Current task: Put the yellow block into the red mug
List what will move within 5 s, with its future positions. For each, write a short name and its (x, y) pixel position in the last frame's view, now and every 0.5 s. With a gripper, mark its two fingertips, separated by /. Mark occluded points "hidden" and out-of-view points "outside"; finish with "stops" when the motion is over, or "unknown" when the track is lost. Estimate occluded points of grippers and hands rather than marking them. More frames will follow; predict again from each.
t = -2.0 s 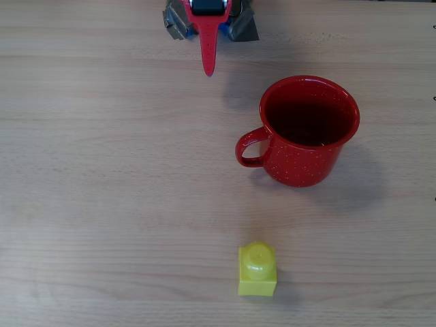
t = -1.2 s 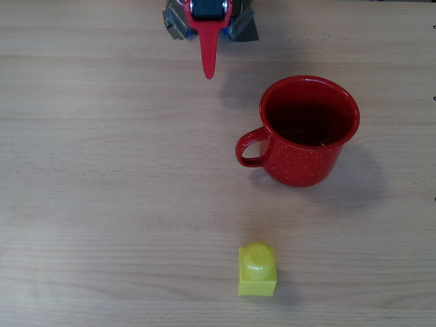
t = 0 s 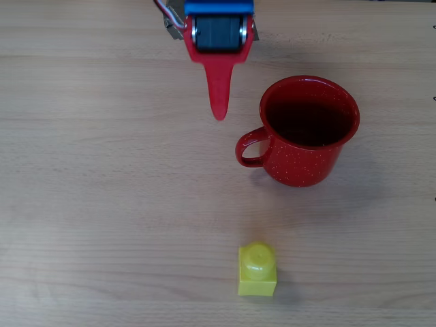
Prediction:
yellow block: (258, 270) (258, 270) (258, 270) (258, 270) (258, 270) (263, 257) (265, 246) stops
red and blue gripper: (219, 119)/(219, 110) (252, 182)/(244, 155) (256, 242)/(246, 199) (251, 287)/(240, 233) (247, 287)/(237, 239) (249, 276)/(241, 240) (252, 285)/(243, 240) (238, 278)/(231, 222) (249, 268)/(242, 211) (261, 265)/(252, 209) (270, 259)/(260, 212)

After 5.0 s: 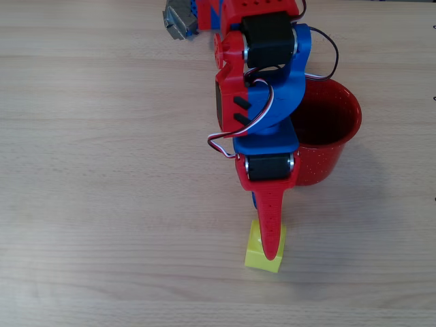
yellow block: (266, 245) (266, 226) (266, 228) (275, 157) (284, 86) (326, 0) (316, 0) (326, 44) (318, 79) (309, 97) (309, 102)
red and blue gripper: (270, 259)/(260, 212) (267, 241)/(260, 212) (267, 243)/(260, 213) (277, 167)/(267, 138) (288, 92)/(274, 62) outside outside (337, 52)/(311, 29) (327, 91)/(304, 65) (318, 109)/(298, 84) (318, 114)/(298, 89)

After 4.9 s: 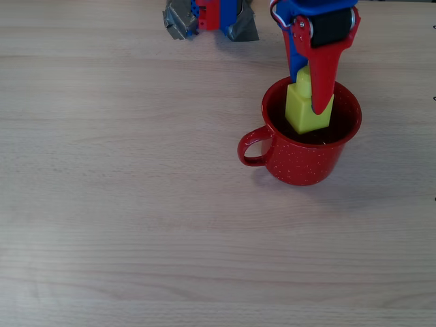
yellow block: (309, 102) (308, 109) (303, 141) stops
red and blue gripper: (318, 114)/(298, 89) (320, 115)/(298, 89) (318, 116)/(294, 91) (290, 93)/(285, 91) outside outside outside (211, 65)/(211, 67) (212, 67)/(211, 69) (213, 70)/(212, 71) (214, 73)/(213, 74)

